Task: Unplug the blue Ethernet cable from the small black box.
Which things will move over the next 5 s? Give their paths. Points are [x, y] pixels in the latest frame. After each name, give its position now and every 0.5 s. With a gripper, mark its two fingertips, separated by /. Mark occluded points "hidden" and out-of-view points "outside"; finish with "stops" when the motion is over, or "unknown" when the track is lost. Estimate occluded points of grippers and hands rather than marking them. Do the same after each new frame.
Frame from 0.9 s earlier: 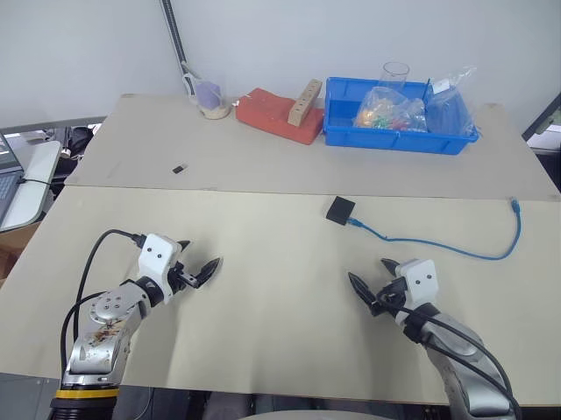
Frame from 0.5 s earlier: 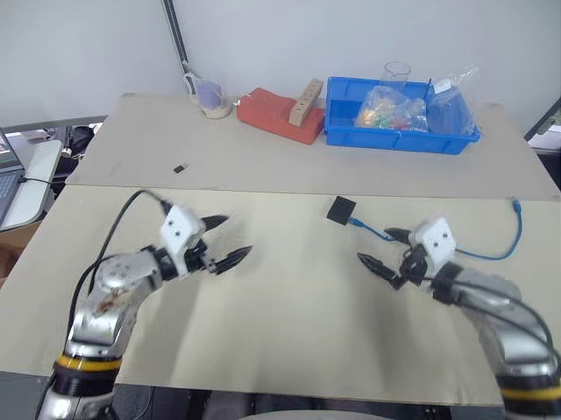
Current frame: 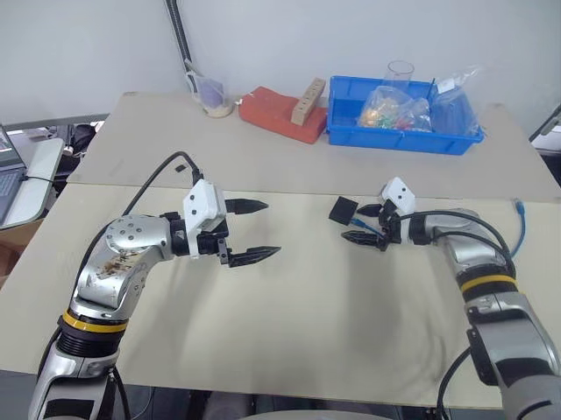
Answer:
small black box: [340, 211] [338, 210] [300, 189] [281, 194] [280, 197] [281, 206] [284, 209] [287, 213] [288, 215] [282, 219] [262, 216]
blue Ethernet cable: [451, 242] [448, 241] [416, 219] [399, 216] [396, 218] [392, 227] [394, 230] [396, 232] [396, 234] [403, 240] [420, 252]
left gripper: [269, 206]/[281, 249] [263, 207]/[277, 249] [257, 190]/[272, 209] [277, 187]/[290, 206] [279, 193]/[285, 202] [280, 201]/[284, 213] [282, 205]/[287, 216] [285, 208]/[289, 220] [286, 210]/[290, 223] [280, 213]/[284, 226] [262, 211]/[266, 224]
right gripper: [356, 211]/[340, 234] [350, 220]/[349, 225] [321, 193]/[320, 201] [304, 194]/[303, 204] [300, 198]/[297, 218] [309, 205]/[303, 231] [307, 209]/[303, 226] [303, 211]/[299, 227] [303, 218]/[299, 232] [312, 231]/[309, 237] [334, 241]/[331, 254]

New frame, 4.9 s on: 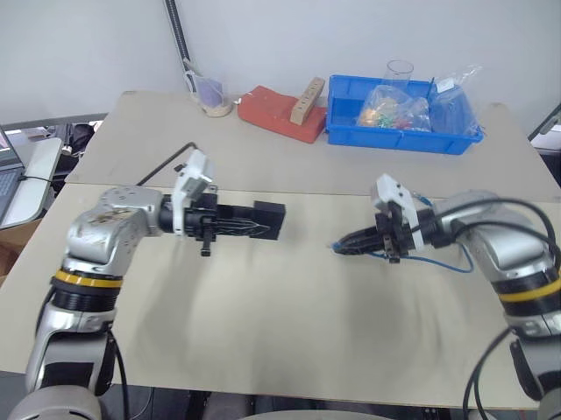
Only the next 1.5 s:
small black box: [267, 220] [248, 204] [234, 200] [230, 203]
blue Ethernet cable: [421, 249] [419, 260] [423, 264] [424, 265]
left gripper: [266, 215]/[271, 228] [250, 201]/[254, 212] [234, 198]/[242, 205] [217, 205]/[241, 218]
right gripper: [335, 244]/[333, 250] [332, 234]/[325, 264] [325, 202]/[307, 237] [333, 198]/[312, 231]

